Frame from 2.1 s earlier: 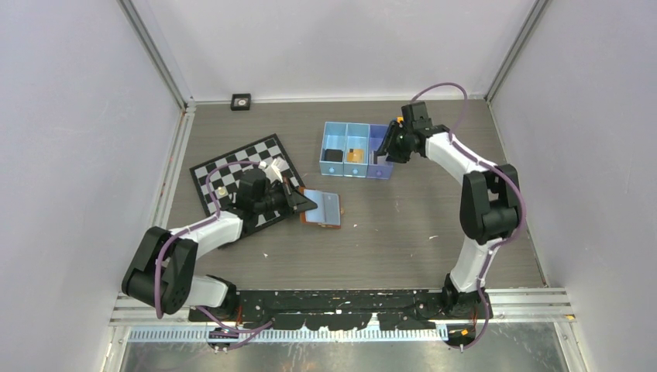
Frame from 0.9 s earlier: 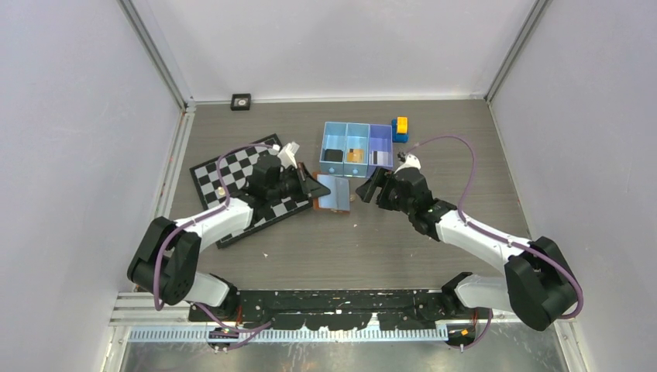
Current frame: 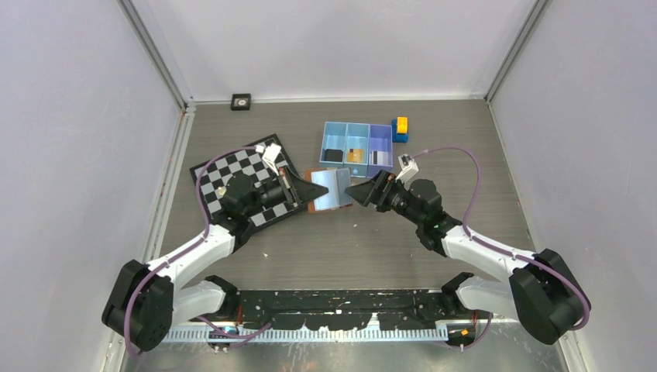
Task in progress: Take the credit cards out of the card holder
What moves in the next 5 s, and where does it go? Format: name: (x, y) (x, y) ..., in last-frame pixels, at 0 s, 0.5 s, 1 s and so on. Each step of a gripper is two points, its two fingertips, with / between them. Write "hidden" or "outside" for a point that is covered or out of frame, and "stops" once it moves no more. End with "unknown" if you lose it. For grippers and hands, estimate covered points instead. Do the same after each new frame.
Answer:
brown card holder with clear sleeves: (330, 190) (332, 188) (330, 188) (326, 192) (324, 191) (320, 190) (315, 188) (314, 187) (312, 186) (314, 186) (318, 185)
robot's left gripper: (327, 189)/(328, 189) (327, 187)/(327, 187) (324, 187)/(325, 187) (319, 193)/(319, 192) (318, 192)/(319, 192) (313, 189)/(314, 189) (314, 186)/(314, 186) (319, 187)/(320, 187) (309, 185)/(309, 185) (313, 185)/(313, 185) (315, 183)/(315, 183)
robot's right gripper: (347, 189)/(362, 193) (348, 182)/(354, 188) (345, 181)/(348, 189) (348, 185)/(351, 188) (345, 188)/(351, 192) (341, 188)/(350, 195) (331, 189)/(335, 193) (331, 191)/(335, 195) (340, 186)/(349, 190) (333, 186)/(336, 194) (340, 185)/(342, 192)

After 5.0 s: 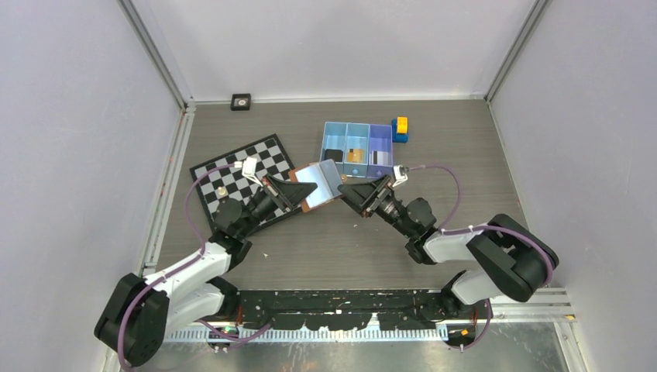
brown card holder with clear sleeves: (317, 185) (322, 186) (326, 188) (329, 191) stops
robot's left gripper: (315, 183)/(315, 183) (315, 186)/(315, 186) (319, 189)/(319, 189) (323, 192)/(324, 191) (321, 198)/(329, 196) (325, 199)/(335, 196) (331, 195)/(331, 195) stops
robot's right gripper: (338, 186)/(340, 193) (343, 187)/(346, 190) (342, 189)/(347, 190) (342, 194)/(347, 195) (342, 199)/(343, 199) (339, 195)/(340, 195) (337, 196)/(343, 196) (337, 194)/(346, 195) (341, 191)/(346, 193) (350, 190)/(353, 191) (351, 189)/(352, 189)

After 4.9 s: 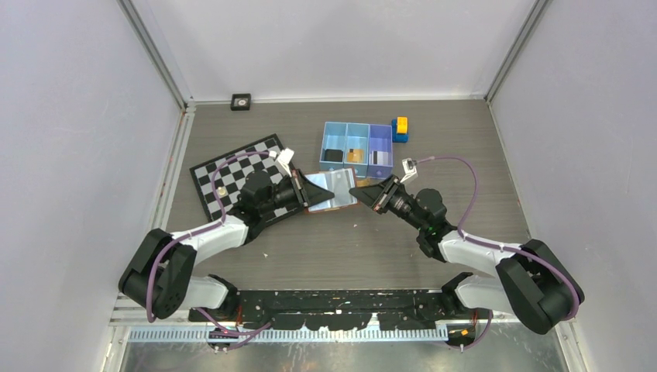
robot's right gripper: (351, 189)/(352, 190) (352, 187)/(353, 188) (346, 189)/(348, 190) (334, 195)/(339, 197) (355, 188)/(359, 189) (356, 189)/(357, 190) (349, 193)/(353, 193) (343, 197)/(353, 197) (343, 194)/(352, 196) (346, 191)/(352, 194) (349, 191)/(349, 191)

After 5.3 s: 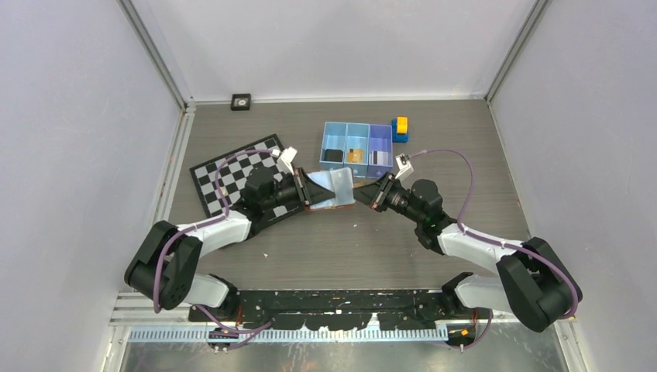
brown card holder with clear sleeves: (332, 189) (333, 189) (336, 190) (337, 192) (335, 197) (333, 200) (332, 201) (327, 206) (325, 204) stops
robot's right gripper: (348, 192)/(349, 192) (339, 193)/(342, 194) (346, 192)/(346, 192) (347, 197)/(348, 197) (342, 202)/(344, 202) (341, 207)/(343, 207) (344, 204)/(347, 204) (338, 210)/(340, 209) (339, 208)/(341, 207) (335, 201)/(344, 200) (340, 196)/(345, 196)

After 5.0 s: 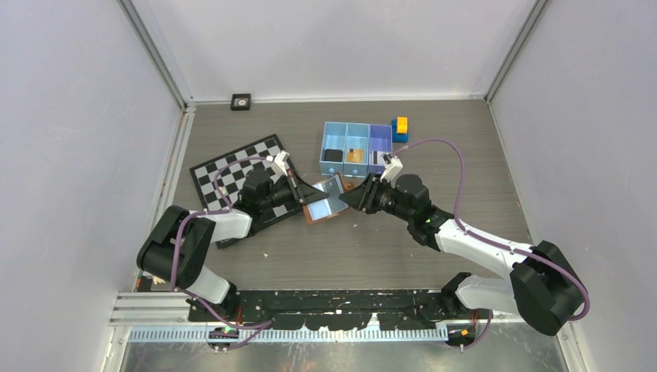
robot's right gripper: (340, 196)/(345, 196) (341, 196)/(343, 196) (340, 197)/(341, 197) (343, 198)/(344, 198) (340, 198)/(340, 198) (339, 198)/(342, 198) (330, 203)/(342, 203) (328, 204)/(339, 204) (328, 203)/(344, 203) (337, 199)/(344, 199) (344, 202)/(353, 201)

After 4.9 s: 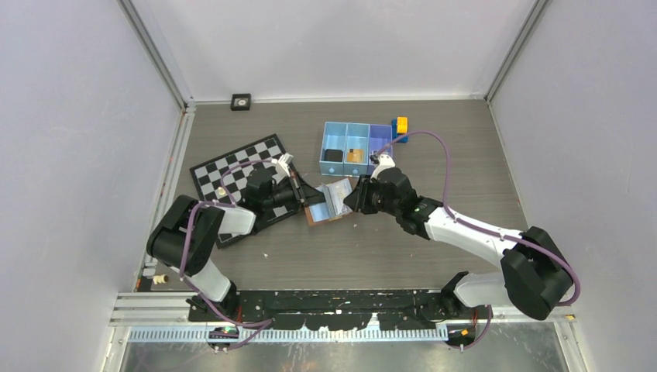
brown card holder with clear sleeves: (327, 201) (334, 195) (339, 189) (333, 195) (329, 201) (337, 198) (338, 196) stops
robot's right gripper: (345, 201)/(352, 201) (347, 199)/(347, 199) (355, 194)/(356, 194) (348, 198)/(349, 198) (347, 203)/(348, 202) (354, 199)/(355, 199) (354, 200)/(355, 200) (356, 198)/(357, 198) (353, 197)/(354, 198) (358, 190)/(365, 192) (374, 179)/(387, 184)

